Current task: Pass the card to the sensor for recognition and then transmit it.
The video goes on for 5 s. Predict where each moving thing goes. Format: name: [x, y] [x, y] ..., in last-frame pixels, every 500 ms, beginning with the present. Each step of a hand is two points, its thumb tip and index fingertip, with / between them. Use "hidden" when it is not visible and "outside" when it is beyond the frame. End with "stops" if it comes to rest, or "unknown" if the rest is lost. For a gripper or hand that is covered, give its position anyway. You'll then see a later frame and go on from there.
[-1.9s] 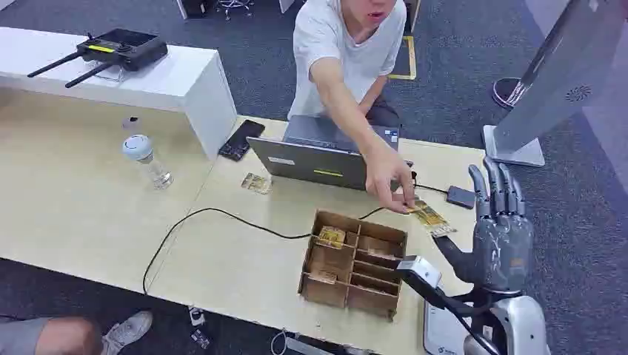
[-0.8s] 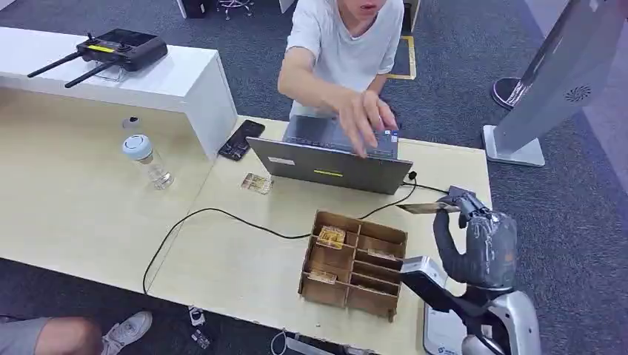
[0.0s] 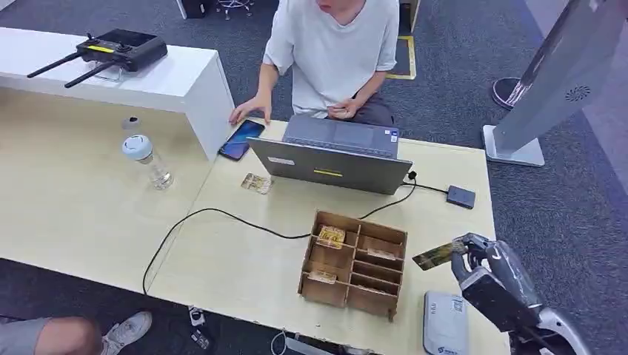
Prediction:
yellow and black card: [438, 255] [480, 283] [502, 310] [510, 323] [502, 323] [483, 321] [463, 318] [454, 316] [451, 319] [449, 317] [445, 313]
robot hand: [456, 252]/[455, 241] [496, 278]/[498, 265] [517, 305]/[515, 290] [526, 316]/[523, 299] [519, 314]/[516, 297] [498, 311]/[495, 295] [477, 308]/[475, 292] [464, 305]/[463, 290] [459, 307]/[459, 292] [456, 306]/[456, 290] [452, 303]/[451, 288]
human hand on the left: [267, 122]/[234, 122] [267, 130]/[234, 129] [262, 122]/[238, 130] [259, 118]/[239, 130] [256, 118]/[238, 131] [254, 117]/[238, 132] [252, 117]/[237, 133] [248, 122]/[235, 142] [244, 121]/[230, 142] [257, 125]/[230, 143] [250, 120]/[230, 139]

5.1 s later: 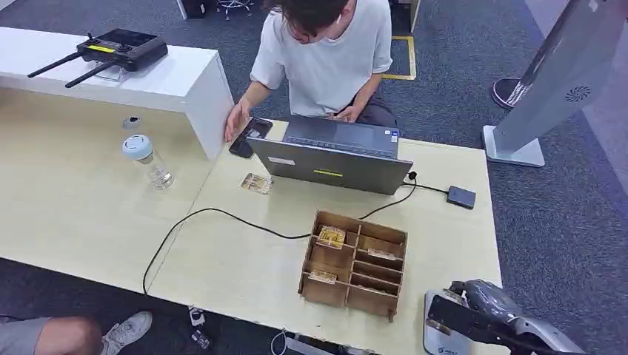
yellow and black card: [444, 313] [442, 302] [444, 279] [438, 251] [423, 229] [427, 203] [435, 179] [433, 161] [413, 147] [349, 108] [349, 112]
robot hand: [451, 302]/[450, 287] [451, 293]/[452, 281] [456, 273]/[457, 261] [456, 248]/[454, 237] [444, 227]/[439, 217] [448, 203]/[444, 193] [452, 179]/[450, 169] [446, 163]/[450, 150] [420, 170]/[428, 140] [397, 197]/[434, 126] [392, 222]/[415, 154]
human hand on the left: [247, 119]/[230, 138] [244, 120]/[230, 138] [242, 121]/[232, 137] [241, 122]/[234, 136] [245, 116]/[241, 130] [269, 88]/[269, 109] [336, 83]/[339, 105] [413, 155]/[422, 178] [390, 141]/[400, 155] [343, 92]/[355, 86] [346, 103]/[346, 107]
human hand on the right: [330, 117]/[339, 122] [331, 117]/[339, 122] [331, 117]/[339, 122] [332, 116]/[339, 121] [335, 114]/[339, 120] [340, 108]/[341, 119] [345, 105]/[343, 119] [346, 110]/[343, 120] [347, 108]/[344, 118] stops

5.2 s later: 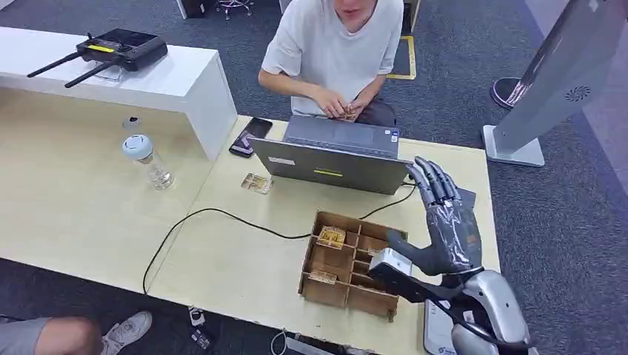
tan printed card: [381, 256] [381, 256] [381, 256] [381, 256] [381, 256] [381, 255] [382, 255] [382, 255] [388, 244] [405, 238] [422, 232]
robot hand: [390, 232]/[408, 165] [389, 254]/[397, 190] [384, 263]/[389, 203] [382, 266]/[383, 217] [385, 265]/[383, 234] [388, 264]/[385, 245] [389, 262]/[386, 252] [389, 259]/[387, 249] [395, 248]/[393, 238] [409, 241]/[407, 232] [423, 234]/[421, 226]
human hand on the left: [346, 108]/[342, 116] [354, 120]/[347, 132] [355, 115]/[348, 125] [351, 108]/[349, 116] [351, 107]/[349, 118] [352, 104]/[350, 118] [353, 103]/[350, 118] [353, 105]/[349, 118] [352, 107]/[349, 118] [363, 102]/[358, 117] [374, 96]/[366, 116]

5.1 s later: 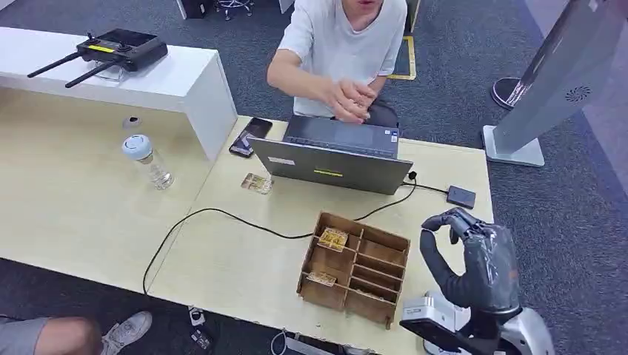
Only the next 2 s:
tan printed card: [425, 230] [426, 196] [414, 181] [387, 168] [353, 63]
robot hand: [426, 232]/[424, 225] [436, 204]/[435, 196] [427, 190]/[427, 181] [403, 199]/[419, 156] [386, 210]/[434, 141]
human hand on the left: [376, 95]/[368, 116] [401, 150]/[394, 185] [408, 169]/[410, 192] [387, 162]/[397, 177] [353, 66]/[353, 59]

